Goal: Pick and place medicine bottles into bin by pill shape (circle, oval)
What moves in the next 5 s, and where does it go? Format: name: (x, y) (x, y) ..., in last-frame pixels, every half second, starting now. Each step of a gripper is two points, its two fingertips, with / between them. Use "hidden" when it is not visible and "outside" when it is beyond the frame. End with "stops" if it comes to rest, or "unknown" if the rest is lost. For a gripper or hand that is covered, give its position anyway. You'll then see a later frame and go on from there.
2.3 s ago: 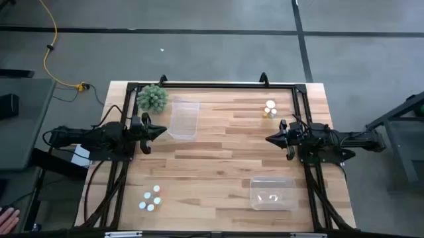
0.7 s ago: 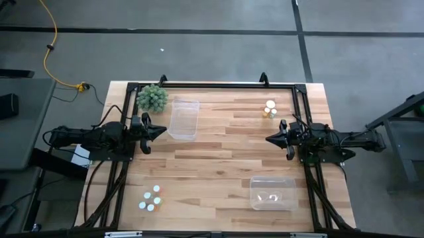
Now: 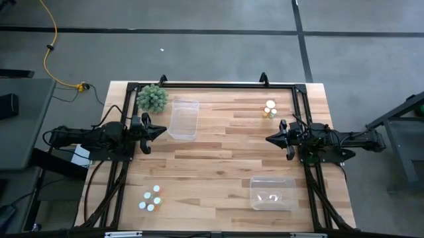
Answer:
robot's left gripper: (167, 129)/(167, 129) (166, 128)/(166, 128) (156, 113)/(156, 115) (177, 129)/(176, 137) (164, 177)/(160, 188) (157, 183)/(153, 192) stops

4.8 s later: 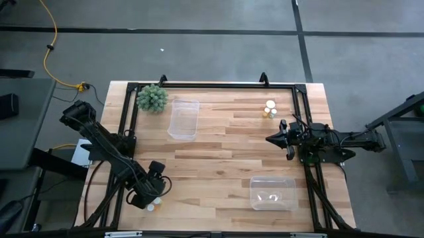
robot's left gripper: (159, 185)/(155, 193) (159, 184)/(155, 193) (159, 186)/(156, 192) (159, 187)/(156, 193) (158, 187)/(155, 194) (159, 186)/(155, 193) (158, 187)/(156, 191) (167, 160)/(164, 165) (179, 108)/(179, 113) stops

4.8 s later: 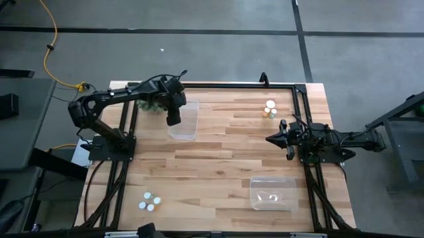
robot's left gripper: (178, 110)/(179, 114) (179, 110)/(180, 114) (179, 109)/(180, 114) (181, 102)/(183, 110) (196, 85)/(199, 92) (186, 108)/(188, 117) (183, 116)/(183, 127) (173, 104)/(173, 114) (177, 104)/(178, 113) stops
robot's right gripper: (265, 139)/(265, 139) (265, 139)/(265, 139) (265, 139)/(265, 139) (265, 139)/(265, 139) (265, 139)/(265, 139) (266, 135)/(266, 135) (283, 110)/(283, 110) (274, 95)/(274, 95) (272, 111)/(279, 110) (272, 114)/(280, 113) (272, 114)/(279, 112)

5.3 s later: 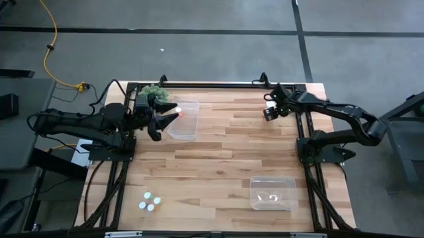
white-capped bottle of teal pills: hidden hidden hidden hidden hidden (244, 117) (230, 115) (213, 114) hidden hidden hidden
robot's left gripper: (177, 105)/(179, 114) (177, 105)/(179, 113) (177, 105)/(178, 113) (177, 105)/(178, 113) (178, 106)/(179, 115) (180, 112)/(181, 121) (187, 119)/(188, 129) (171, 104)/(171, 114) stops
robot's right gripper: (271, 115)/(278, 112) (269, 115)/(276, 112) (270, 114)/(275, 111) (272, 114)/(275, 113) (272, 112)/(275, 111) (247, 117)/(248, 114) (243, 119)/(243, 115) (214, 115)/(216, 111) (196, 110)/(197, 106) (193, 114)/(195, 110) (195, 114)/(196, 109)

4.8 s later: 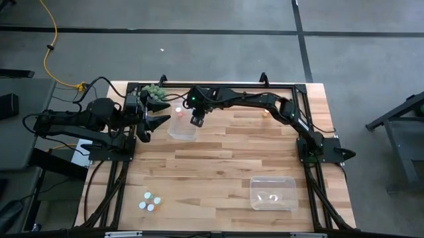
robot's left gripper: (170, 105)/(170, 115) (170, 105)/(170, 115) (170, 105)/(170, 116) (171, 106)/(171, 116) (171, 106)/(172, 116) (174, 106)/(175, 117) (174, 107)/(175, 117) (175, 107)/(175, 117) (181, 134)/(181, 145) (156, 180)/(153, 191) (150, 189)/(148, 200)
robot's right gripper: (194, 114)/(196, 110) (196, 113)/(197, 109) (195, 114)/(198, 108) (204, 107)/(206, 100) (231, 113)/(233, 107) (243, 115)/(244, 108) stops

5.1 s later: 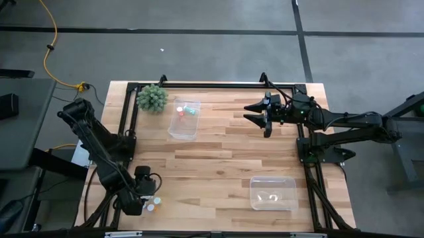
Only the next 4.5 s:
white-capped bottle of teal pills: (149, 196) hidden hidden hidden (153, 169) (183, 119) (207, 118) hidden hidden hidden
robot's left gripper: (150, 190)/(148, 200) (149, 190)/(147, 201) (149, 191)/(147, 200) (148, 193)/(147, 198) (153, 166)/(153, 171) (179, 117)/(179, 122) (202, 114)/(202, 119) (201, 110)/(202, 115) (177, 105)/(180, 109) (179, 117)/(180, 121)

